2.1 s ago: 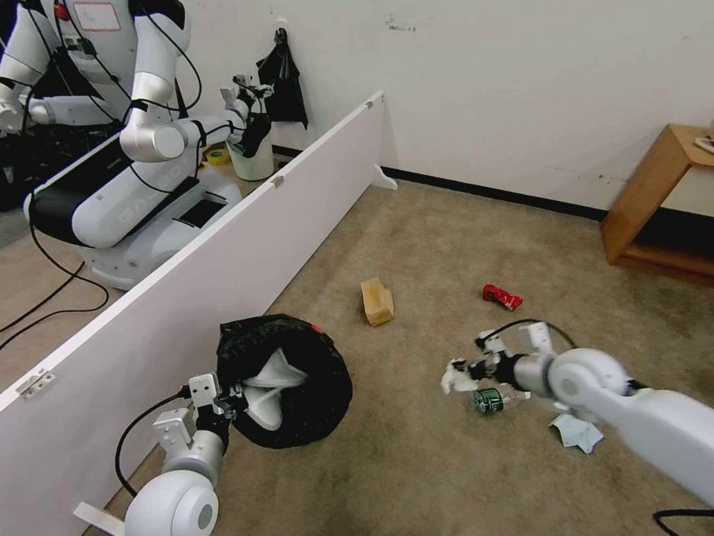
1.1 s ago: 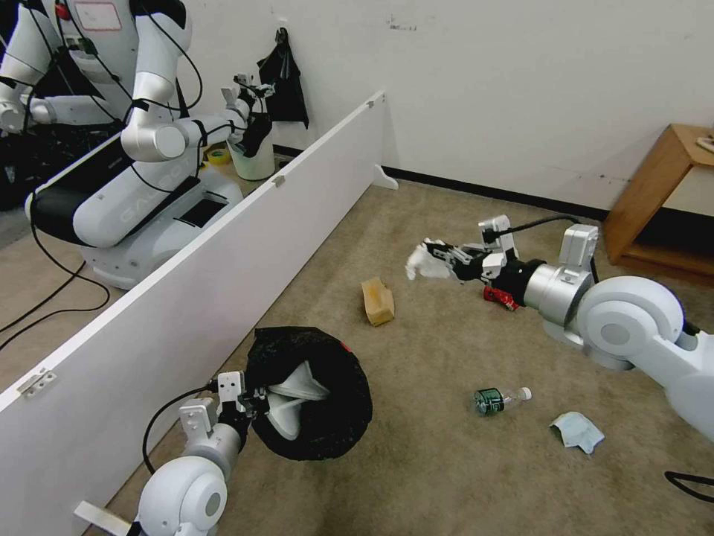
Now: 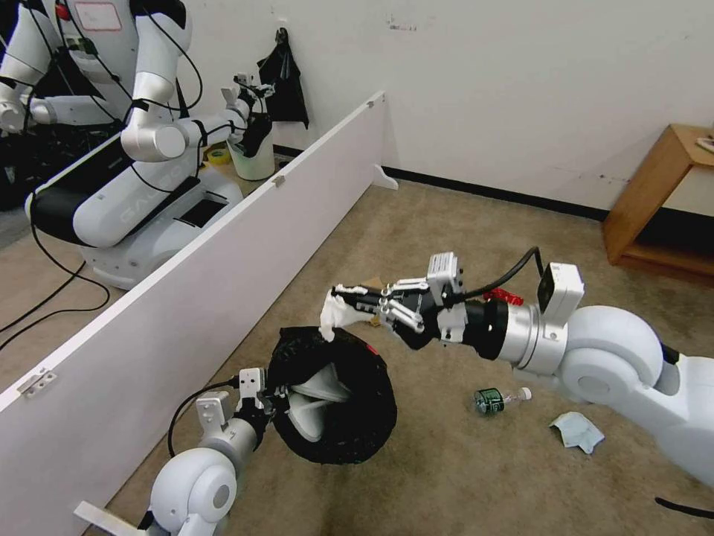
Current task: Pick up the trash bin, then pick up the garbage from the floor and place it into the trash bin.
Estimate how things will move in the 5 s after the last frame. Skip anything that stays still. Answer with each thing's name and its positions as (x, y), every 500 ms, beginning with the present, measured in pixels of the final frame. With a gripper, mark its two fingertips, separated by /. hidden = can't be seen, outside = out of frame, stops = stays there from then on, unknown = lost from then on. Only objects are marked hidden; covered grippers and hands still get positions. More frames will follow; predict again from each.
trash bin with black liner: (332, 395) (334, 392) (330, 392) (330, 390) (331, 391) (316, 402) (319, 404) (319, 401) stops
crumpled white tissue: (344, 312) (337, 346) (337, 361) (330, 395) (334, 393) (331, 420) (340, 420) (340, 418) stops
light blue wipe: (577, 432) (577, 432) (577, 432) (577, 432) (577, 432) (577, 432) (577, 432) (564, 423) (554, 415) (549, 411) (548, 411)
robot's left gripper: (290, 377)/(290, 377) (290, 374)/(290, 374) (288, 374)/(289, 374) (288, 371)/(288, 371) (290, 371)/(290, 371) (274, 384)/(274, 384) stops
robot's right gripper: (340, 294)/(340, 295) (332, 331)/(332, 332) (333, 342)/(326, 364) (343, 332)/(326, 384) (346, 334)/(326, 386) (400, 299)/(374, 334) (481, 299)/(446, 316) (498, 310)/(463, 325) (503, 318)/(467, 335) (517, 318)/(479, 335) (510, 319)/(473, 335)

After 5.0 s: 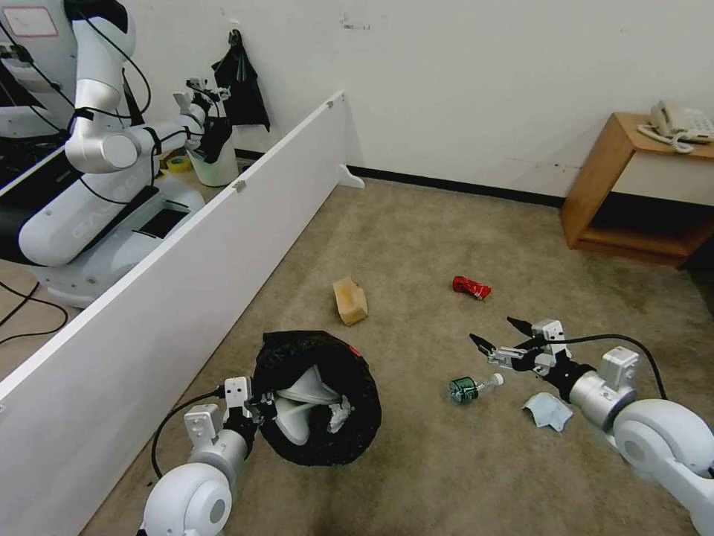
trash bin with black liner: (317, 398) (318, 396) (318, 396) (318, 395) (317, 394) (317, 396) (318, 396) (316, 394) (321, 389) stops
crumpled white tissue: (339, 413) (340, 412) (340, 412) (340, 411) (340, 410) (340, 412) (340, 412) (339, 409) (345, 404) stops
light blue wipe: (548, 411) (517, 412) (509, 412) (511, 420) (530, 467) (533, 478) stops
robot's left gripper: (274, 382)/(274, 382) (275, 381)/(275, 381) (274, 382)/(274, 381) (275, 381)/(275, 381) (274, 381)/(274, 381) (274, 381)/(274, 381) (274, 381)/(275, 381) (273, 379)/(273, 379) (278, 374)/(279, 374) (281, 373)/(281, 373) (284, 371)/(284, 371)
robot's right gripper: (510, 319)/(473, 335) (511, 317)/(473, 332) (508, 317)/(471, 332) (503, 316)/(468, 332) (502, 315)/(468, 330) (503, 314)/(468, 329) (505, 313)/(470, 329) (520, 324)/(486, 343) (543, 349)/(511, 370) (535, 370)/(505, 390) (533, 398)/(504, 415)

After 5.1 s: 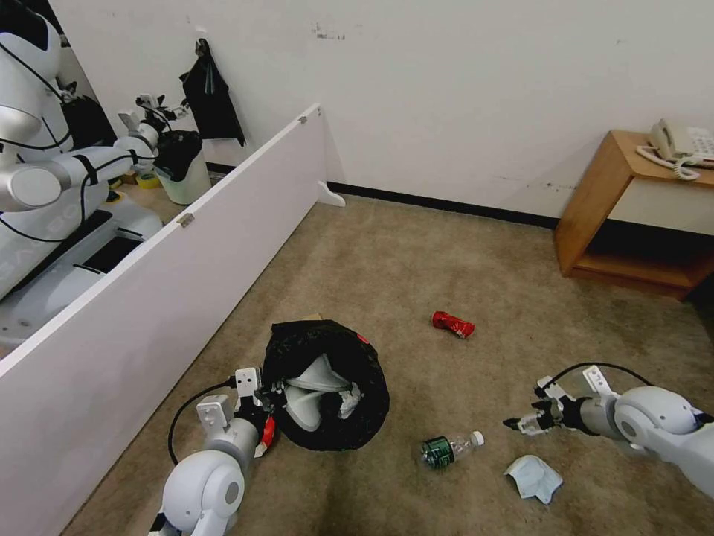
robot's right gripper: (535, 405)/(506, 422) (539, 421)/(509, 437) (535, 428)/(505, 444) (539, 438)/(510, 455) (547, 446)/(517, 462) (548, 450)/(518, 465) (532, 455)/(502, 471) (525, 463)/(496, 480) (518, 470)/(490, 487) (532, 468)/(503, 485) (534, 472)/(514, 484)

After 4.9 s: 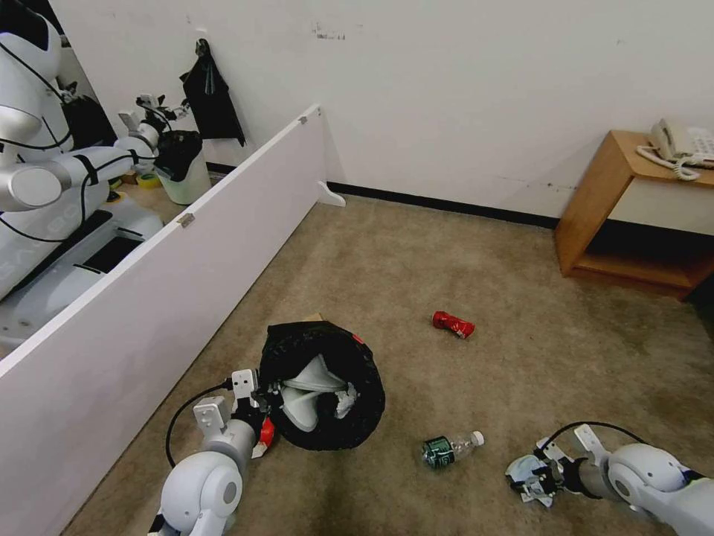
robot's right gripper: (536, 471)/(513, 485) (524, 473)/(518, 477) (521, 473)/(521, 473) (530, 468)/(529, 468) (534, 466)/(532, 468) (560, 461)/(539, 472) (575, 458)/(544, 475) (554, 463)/(524, 479) (562, 463)/(532, 479) (558, 462)/(528, 478) (553, 463)/(524, 478)

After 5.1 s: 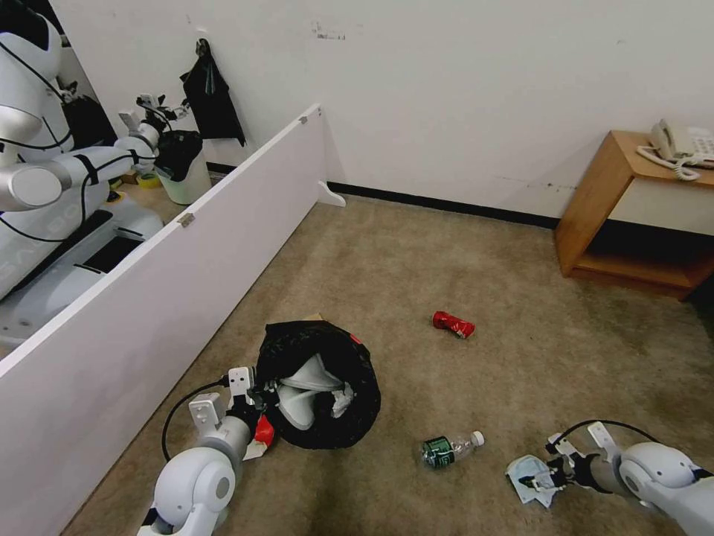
trash bin with black liner: (318, 385) (317, 384) (318, 384) (318, 384) (318, 383) (320, 384) (321, 386) (322, 389) (326, 396) (339, 402) (355, 402)
crumpled white tissue: (341, 400) (340, 400) (340, 400) (341, 399) (342, 398) (343, 398) (345, 401) (345, 407) (349, 415) (361, 422) (377, 423)
light blue wipe: (533, 480) (532, 480) (531, 479) (528, 473) (530, 475) (535, 475) (546, 450) (542, 395) (511, 332) (476, 287) (444, 254)
robot's left gripper: (278, 371)/(278, 371) (277, 371)/(277, 371) (277, 371)/(277, 371) (278, 370)/(278, 370) (278, 370)/(278, 370) (279, 369)/(279, 369) (280, 371)/(280, 371) (282, 371)/(282, 371) (281, 383)/(281, 383) (290, 396)/(290, 396) (313, 380)/(313, 380)
robot's right gripper: (551, 463)/(522, 479) (544, 464)/(515, 480) (537, 465)/(509, 481) (538, 465)/(514, 479) (532, 469)/(524, 473) (527, 475)/(526, 475) (536, 461)/(536, 461) (546, 416)/(546, 416) (509, 315)/(509, 315) (469, 259)/(469, 259) (436, 246)/(436, 246)

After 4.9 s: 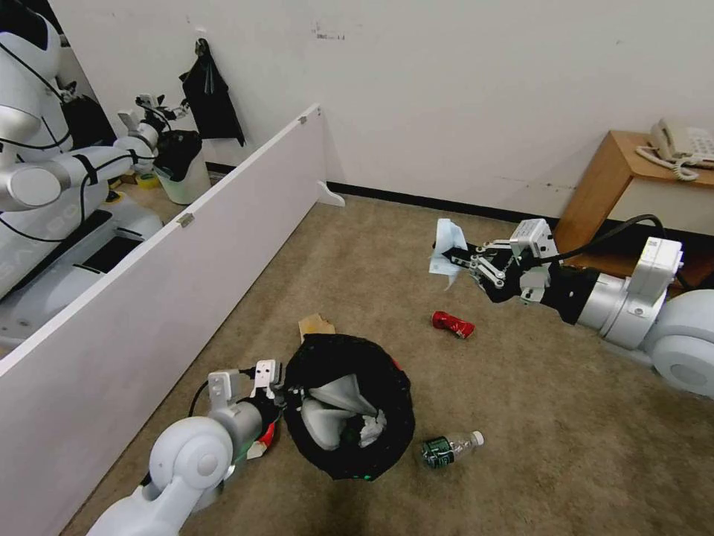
trash bin with black liner: (349, 406) (377, 383) (387, 374) (400, 372) (406, 373) (407, 372) (407, 371) (400, 376) (375, 389) (351, 403) (336, 411)
crumpled white tissue: (371, 428) (400, 406) (411, 399) (423, 397) (430, 397) (430, 396) (429, 396) (423, 401) (397, 412) (371, 423) (356, 430)
light blue wipe: (448, 251) (426, 264) (409, 306) (405, 331) (403, 344) (404, 358) (407, 390) (397, 391) (373, 404) (350, 418) (336, 425)
robot's left gripper: (308, 384)/(308, 384) (335, 361)/(335, 361) (346, 352)/(346, 352) (356, 350)/(356, 350) (360, 349)/(360, 349) (361, 349)/(361, 349) (360, 349)/(360, 349) (358, 351)/(358, 351) (346, 359)/(346, 359) (312, 376)/(312, 376) (283, 392)/(283, 392)
robot's right gripper: (441, 246)/(441, 247) (417, 254)/(417, 255) (398, 302)/(398, 303) (393, 329)/(393, 329) (395, 339)/(395, 339) (400, 327)/(391, 356) (408, 316)/(390, 376) (407, 317)/(390, 378) (410, 306)/(391, 365) (421, 299)/(401, 353) (454, 329)/(440, 375)

